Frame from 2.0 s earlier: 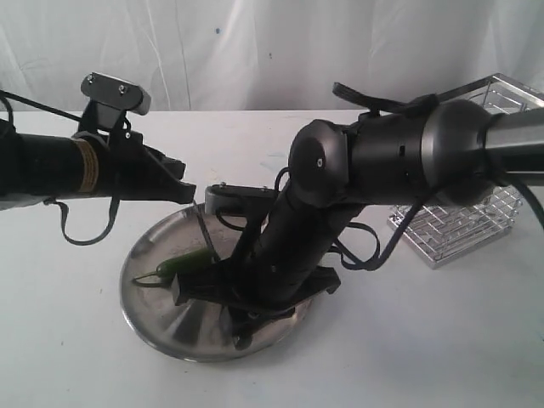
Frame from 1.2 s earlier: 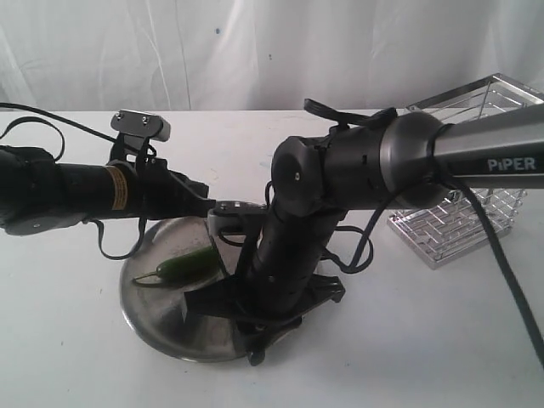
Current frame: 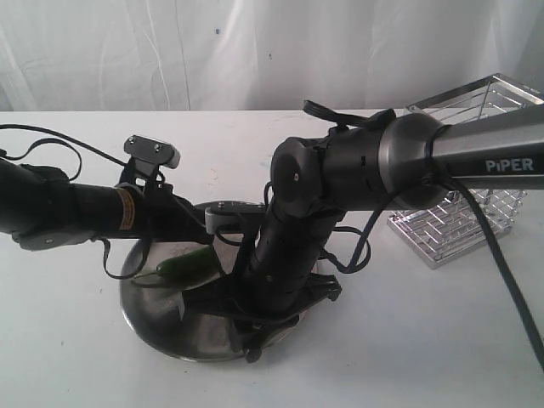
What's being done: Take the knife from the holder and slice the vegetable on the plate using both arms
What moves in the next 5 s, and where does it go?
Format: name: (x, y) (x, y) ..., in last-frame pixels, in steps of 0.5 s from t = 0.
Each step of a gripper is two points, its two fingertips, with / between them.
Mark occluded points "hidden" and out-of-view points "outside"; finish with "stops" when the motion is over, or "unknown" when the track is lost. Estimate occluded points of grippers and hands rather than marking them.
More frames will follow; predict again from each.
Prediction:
black knife: (230, 287) (230, 290) (230, 294) (237, 316) (249, 337) (251, 341) (249, 342) (254, 348) (253, 348) stops
green cucumber: (187, 264) (186, 268) (185, 271) (189, 283) (201, 297) (203, 299) (201, 299) (205, 309) stops
robot's left gripper: (208, 219)/(210, 220) (204, 238)/(207, 238) (222, 232)/(224, 233) (218, 255)/(220, 255) (217, 234)/(219, 234) (248, 263)/(250, 264) (243, 266)/(245, 267) (241, 275)/(243, 276) (218, 255)/(220, 255) (239, 240)/(241, 241) (224, 268)/(226, 268)
robot's right gripper: (231, 349)/(249, 346) (232, 351)/(250, 348) (232, 359)/(250, 356) (236, 374)/(255, 370) outside outside outside outside outside outside outside

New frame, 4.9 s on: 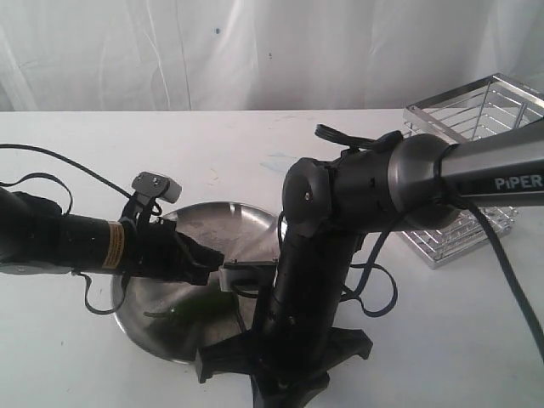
black knife: (249, 345) (252, 345) (257, 344) (253, 343) (253, 343) (252, 340) (248, 347) (245, 354) (248, 367) (246, 366) (243, 365)
green cucumber: (202, 308) (209, 304) (212, 303) (207, 303) (207, 303) (207, 301) (202, 307) (198, 313) (199, 320) stops
robot's left gripper: (225, 262)/(227, 262) (236, 271)/(238, 272) (244, 251)/(246, 251) (221, 263)/(223, 263) (238, 225)/(240, 225) (239, 232)/(241, 232) (233, 260)/(235, 260) (230, 280)/(232, 280) (233, 280)/(235, 280) (245, 277)/(247, 277) (233, 293)/(235, 294)

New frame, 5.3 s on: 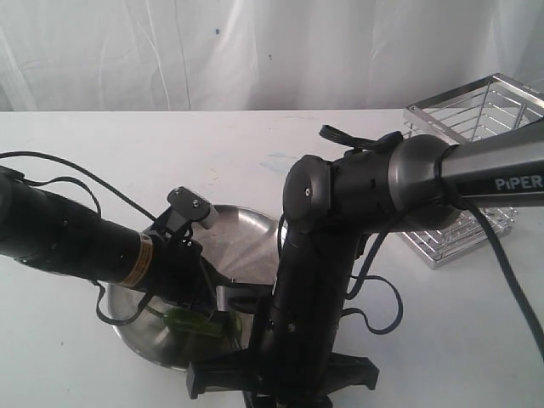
black knife: (241, 366) (237, 369) (247, 355) (258, 312) (280, 257) (310, 237) (311, 233) (312, 242) (308, 239) (299, 236) (293, 236)
green cucumber: (196, 323) (190, 330) (196, 310) (193, 315) (193, 315) (193, 315) (194, 314) (197, 310) (177, 249) (182, 251) (182, 250)
round steel plate: (207, 288) (207, 290) (208, 290) (208, 290) (208, 290) (208, 290) (208, 289) (209, 288) (204, 276) stops
cucumber end piece: (237, 326) (233, 333) (241, 312) (246, 312) (251, 323) (251, 323) (251, 322) (253, 319) (235, 302) stops
robot's left gripper: (233, 302)/(235, 303) (232, 302)/(234, 303) (220, 237)/(222, 238) (171, 189)/(173, 190) (187, 244)/(190, 252) (176, 268)/(180, 331) (185, 288)/(183, 349) (195, 296)/(197, 327) (175, 227)/(189, 250) (179, 243)/(192, 264) (169, 227)/(191, 262)
robot's right gripper: outside outside outside (264, 372)/(284, 370) (331, 317)/(350, 310) (346, 306)/(362, 299) (338, 301)/(354, 294) (340, 313)/(356, 306) (334, 308)/(350, 302) (322, 307)/(338, 302) (312, 308)/(329, 304)

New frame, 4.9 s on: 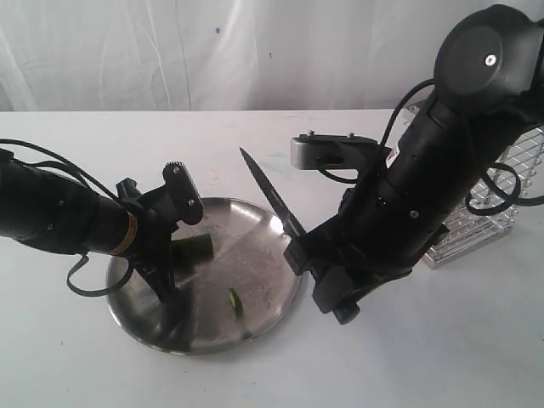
black knife: (296, 236) (284, 235) (217, 278) (214, 275) (212, 273) (217, 269) (212, 271) (210, 278) stops
robot's left gripper: (174, 235)/(193, 266) (128, 139)/(165, 174) (110, 154)/(113, 155) (117, 181)/(120, 182) (130, 177)/(133, 178) (153, 194)/(156, 194) (141, 192)/(144, 192) (176, 190)/(179, 190) (206, 199)/(208, 199) (218, 189)/(220, 189) (212, 232)/(215, 232)
robot's right gripper: (317, 308)/(333, 303) (296, 305)/(313, 303) (215, 345)/(234, 343) (220, 336)/(239, 334) (198, 340)/(216, 338) (214, 337)/(232, 334) (205, 339)/(224, 337) (203, 348)/(221, 347) stops

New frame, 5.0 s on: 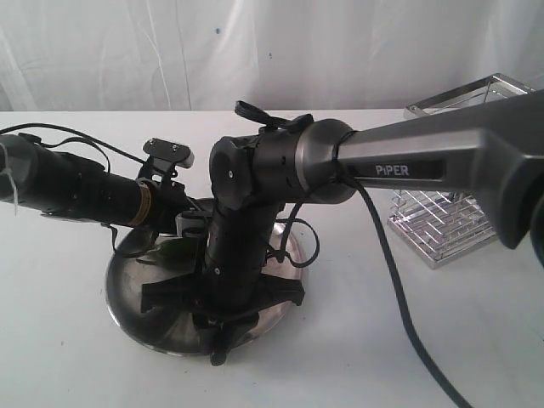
black knife: (209, 282) (209, 282) (209, 282) (219, 260) (230, 239) (237, 215) (233, 182) (259, 239) (254, 262) (238, 274) (235, 276)
robot's left gripper: (212, 232)/(215, 232) (218, 214)/(220, 214) (201, 232)/(203, 232) (198, 238)/(200, 237) (161, 168)/(163, 168) (54, 182)/(57, 181) outside outside outside outside outside
robot's right gripper: (202, 351)/(220, 350) (202, 351)/(220, 350) (201, 351)/(220, 350) (224, 392)/(244, 389) (215, 341)/(235, 338) (253, 262)/(271, 261) (252, 246)/(267, 242) (279, 295)/(293, 293) (271, 302)/(290, 298) (275, 209)/(290, 206) outside

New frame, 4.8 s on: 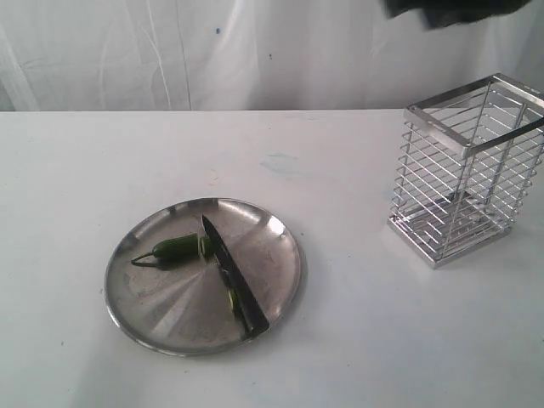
robot's left gripper: outside outside outside outside/(0, 193) outside/(1, 193) outside/(1, 193) outside/(1, 193) outside outside stops
robot's right gripper: (456, 14)/(456, 14) outside outside outside outside outside stops

